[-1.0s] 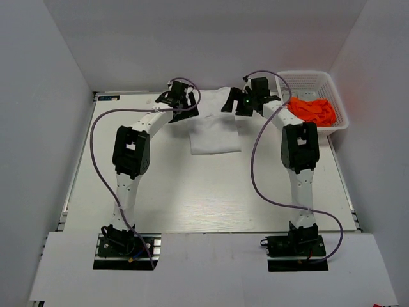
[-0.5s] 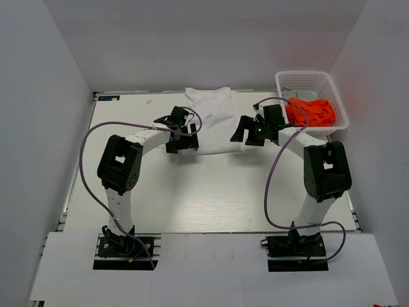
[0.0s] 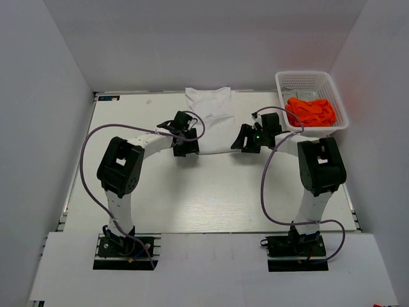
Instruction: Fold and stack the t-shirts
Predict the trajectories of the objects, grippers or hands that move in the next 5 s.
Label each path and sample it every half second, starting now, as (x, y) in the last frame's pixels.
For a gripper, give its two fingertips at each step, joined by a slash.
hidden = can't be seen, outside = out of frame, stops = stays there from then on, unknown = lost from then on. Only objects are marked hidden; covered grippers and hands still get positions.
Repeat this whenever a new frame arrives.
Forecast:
white t-shirt: (213, 122) (213, 123) (217, 145) (223, 157) (224, 154) (221, 142) (219, 133) (219, 132) (218, 132) stops
robot's left gripper: (186, 156)/(199, 153) (197, 151)/(197, 151) (200, 182)/(200, 182) (203, 175)/(203, 175) (202, 151)/(202, 151) (195, 134)/(195, 134) (179, 118)/(196, 113) (198, 115)/(215, 113) (194, 122)/(210, 119) (189, 118)/(206, 116) (197, 140)/(213, 138)
robot's right gripper: (231, 147)/(241, 150) (235, 148)/(235, 148) (244, 165)/(244, 165) (252, 156)/(252, 156) (249, 138)/(249, 138) (242, 124)/(242, 124) (232, 111)/(244, 115) (227, 107)/(239, 108) (223, 113)/(232, 117) (225, 111)/(235, 113) (221, 128)/(229, 131)

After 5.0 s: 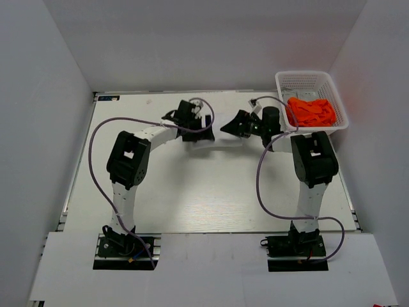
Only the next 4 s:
white t-shirt: (216, 131) (216, 132) (216, 133) (208, 131) (163, 123) (128, 111) (124, 113) stops
robot's left gripper: (197, 140)/(213, 138) (191, 143)/(208, 141) (185, 127)/(202, 125) (193, 131)/(193, 131) (142, 118)/(142, 118) (111, 105)/(111, 105) (97, 97)/(115, 99) (141, 118)/(161, 114) (150, 150)/(169, 147)
robot's right gripper: (221, 128)/(229, 131) (224, 132)/(233, 136) (237, 127)/(250, 128) (248, 131)/(264, 134) (252, 137)/(269, 140) (248, 135)/(264, 139) (245, 136)/(261, 139) (250, 141)/(265, 145) (252, 154)/(267, 157)

